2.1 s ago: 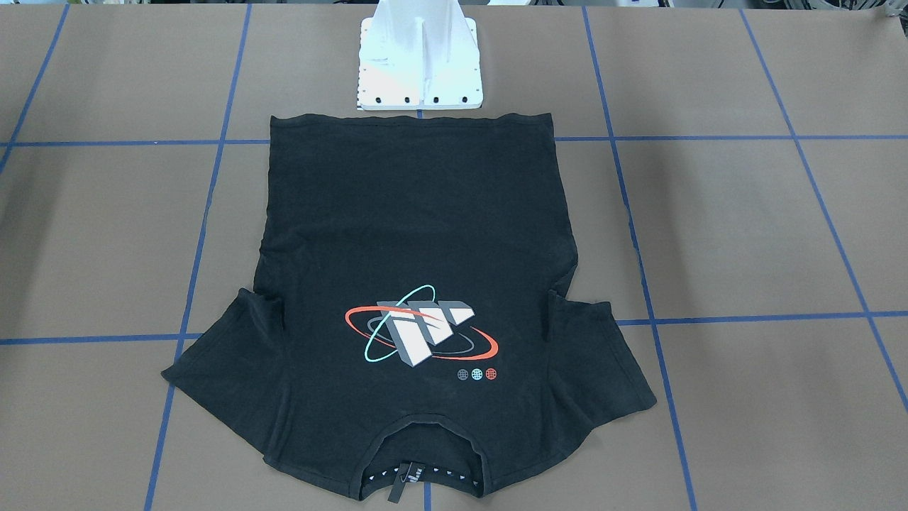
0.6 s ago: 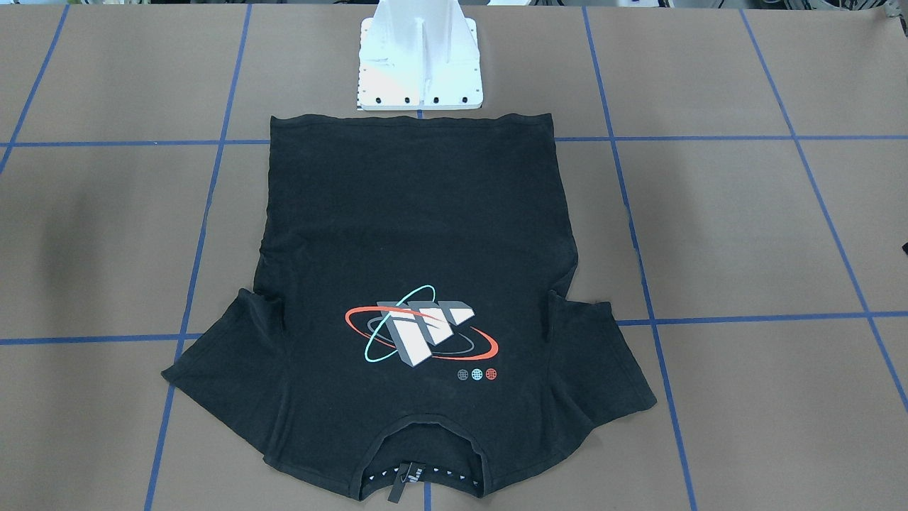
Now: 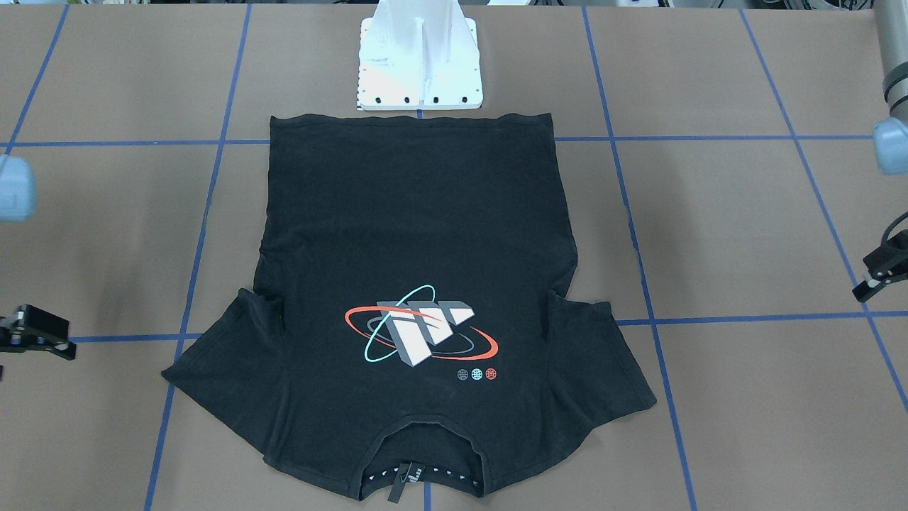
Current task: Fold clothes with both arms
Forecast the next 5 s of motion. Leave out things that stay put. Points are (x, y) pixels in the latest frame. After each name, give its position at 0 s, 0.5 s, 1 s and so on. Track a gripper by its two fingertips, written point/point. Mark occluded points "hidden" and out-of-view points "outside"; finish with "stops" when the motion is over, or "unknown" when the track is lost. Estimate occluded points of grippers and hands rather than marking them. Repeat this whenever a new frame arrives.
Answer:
robot's right gripper: (71, 354)/(3, 374) (150, 360)/(91, 385) (190, 362)/(136, 387) (187, 365)/(139, 386) (191, 366)/(149, 384) (191, 366)/(153, 383) (190, 366)/(156, 381) (186, 368)/(157, 380) (183, 368)/(155, 379) (182, 369)/(158, 379) (172, 374)/(169, 375)

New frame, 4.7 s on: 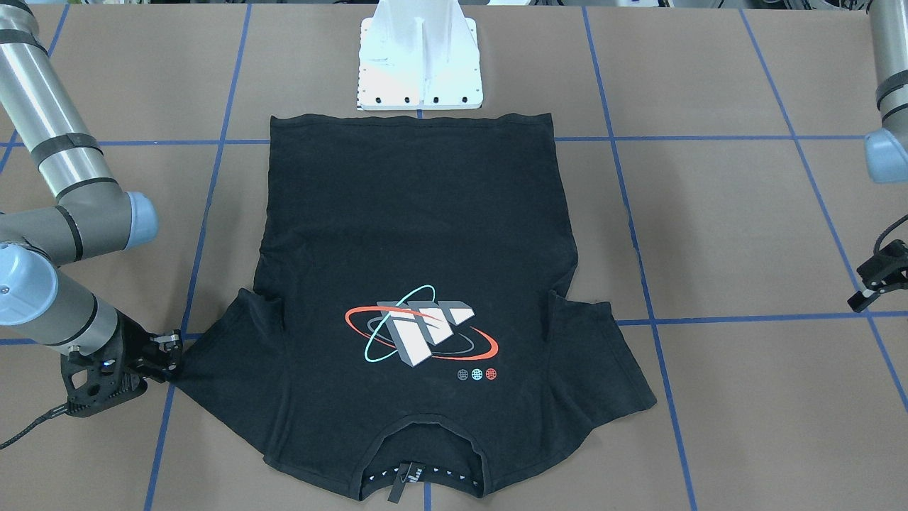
robot's left gripper: outside/(854, 309) outside/(854, 309) outside/(854, 309) outside/(854, 309) outside/(854, 309) outside/(854, 310) outside/(854, 309) (906, 328)/(851, 311) (814, 343)/(764, 328) (698, 383)/(649, 372) (679, 402)/(632, 393)
robot's right gripper: (176, 372)/(165, 377) (170, 374)/(169, 375) (177, 373)/(176, 373) (241, 367)/(239, 367) (324, 374)/(323, 375) (362, 387)/(361, 388) (376, 385)/(356, 396) (370, 390)/(312, 419) (314, 402)/(251, 430) (271, 397)/(207, 421) (265, 399)/(201, 421)

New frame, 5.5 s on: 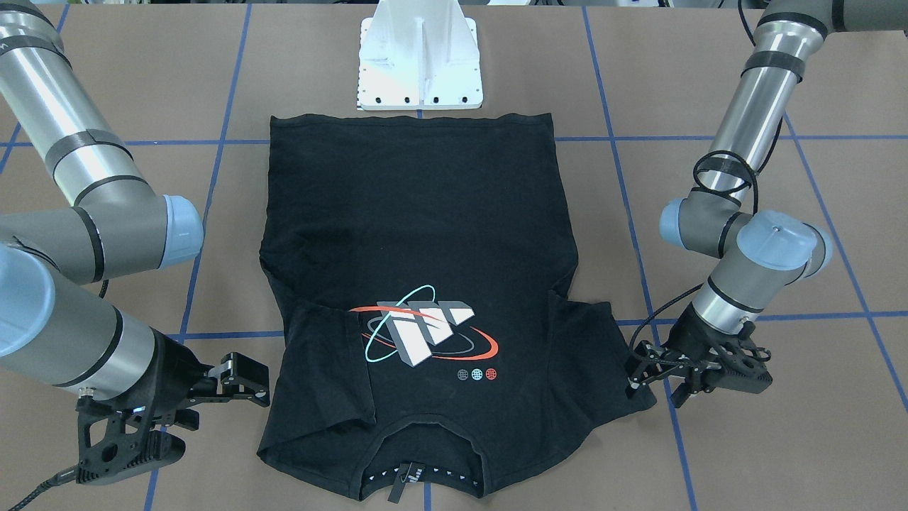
robot's left gripper: (670, 405)/(630, 399) (663, 406)/(629, 401) (659, 405)/(626, 400) (660, 405)/(629, 400) (659, 405)/(631, 401) (655, 405)/(632, 402) (648, 405)/(638, 404) (643, 405)/(643, 404) (635, 402)/(635, 402) (616, 378)/(616, 378) (556, 360)/(555, 360)

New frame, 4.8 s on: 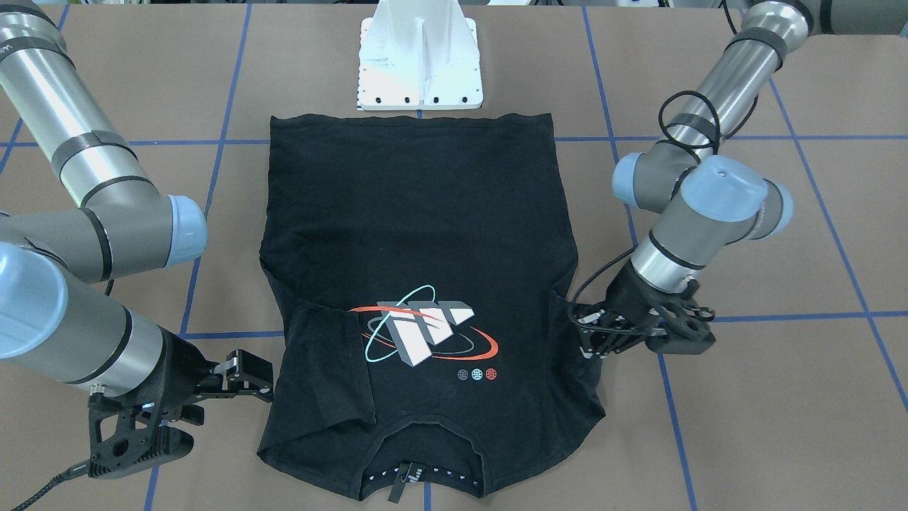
robot's left gripper: (583, 367)/(582, 367) (520, 357)/(520, 357) (492, 358)/(491, 358) (481, 382)/(481, 382) (474, 386)/(473, 386) (470, 388)/(470, 388) (479, 386)/(456, 387) (489, 369)/(440, 367) (557, 314)/(514, 309) (623, 239)/(583, 232) (651, 201)/(612, 193)
robot's right gripper: (270, 395)/(206, 417) (267, 395)/(204, 416) (265, 395)/(202, 417) (263, 395)/(200, 416) (260, 395)/(197, 415) (258, 395)/(195, 415) (258, 394)/(196, 415) (258, 387)/(196, 407) (243, 338)/(184, 354) (256, 284)/(200, 292) (254, 220)/(204, 225)

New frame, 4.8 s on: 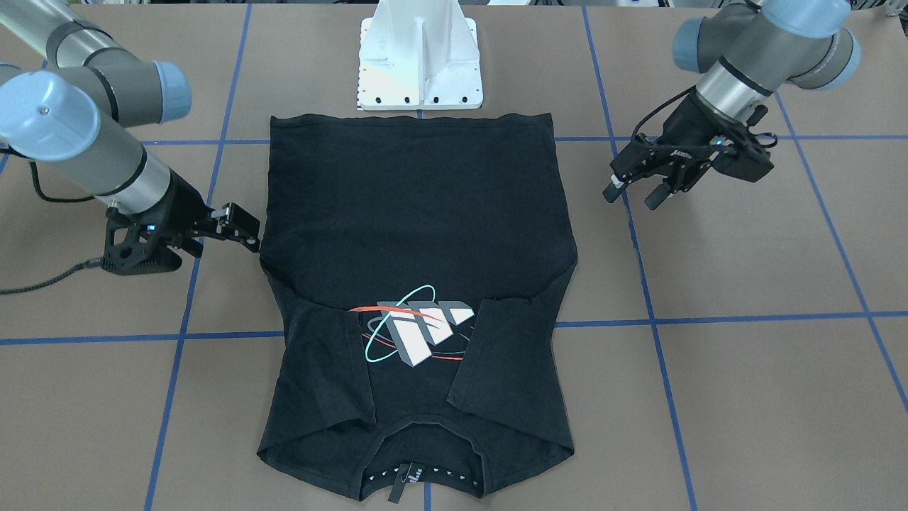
robot's left gripper: (646, 209)/(607, 201) (648, 197)/(609, 189) (633, 198)/(594, 188) (632, 199)/(592, 188) (635, 202)/(595, 191) stops
robot's right gripper: (256, 248)/(204, 253) (271, 176)/(223, 181) (286, 126)/(242, 131) (297, 108)/(257, 112) (295, 110)/(258, 113) (290, 115)/(256, 117) (286, 119)/(257, 120) (285, 122)/(259, 123) (283, 123)/(262, 124) (282, 123)/(263, 124) (276, 122)/(271, 122)

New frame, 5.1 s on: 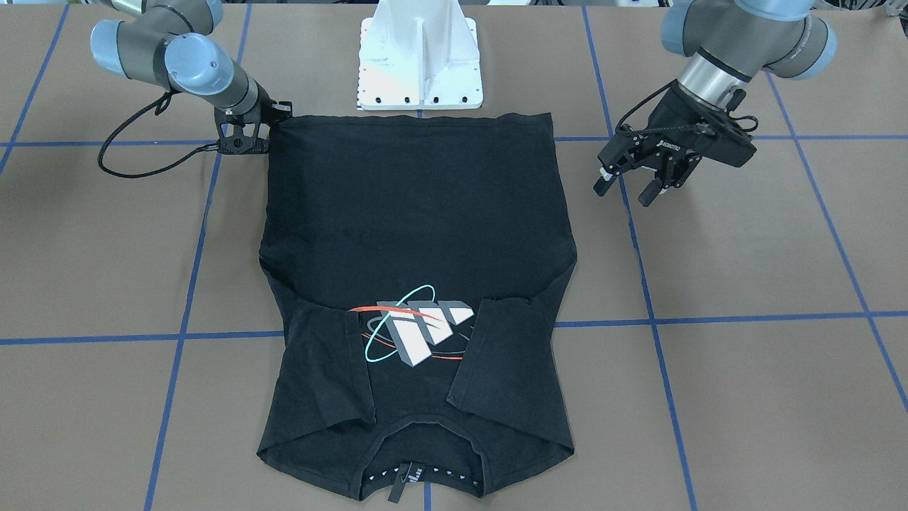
robot's left gripper: (640, 205)/(598, 195) (640, 205)/(599, 194) (628, 196)/(588, 186) (574, 150)/(537, 141) (556, 119)/(521, 114) (557, 113)/(522, 111) (556, 115)/(526, 115) (554, 114)/(525, 114) stops
robot's right gripper: (274, 122)/(272, 122) (274, 118)/(274, 118) (281, 107)/(280, 107) (287, 103)/(287, 103) stops

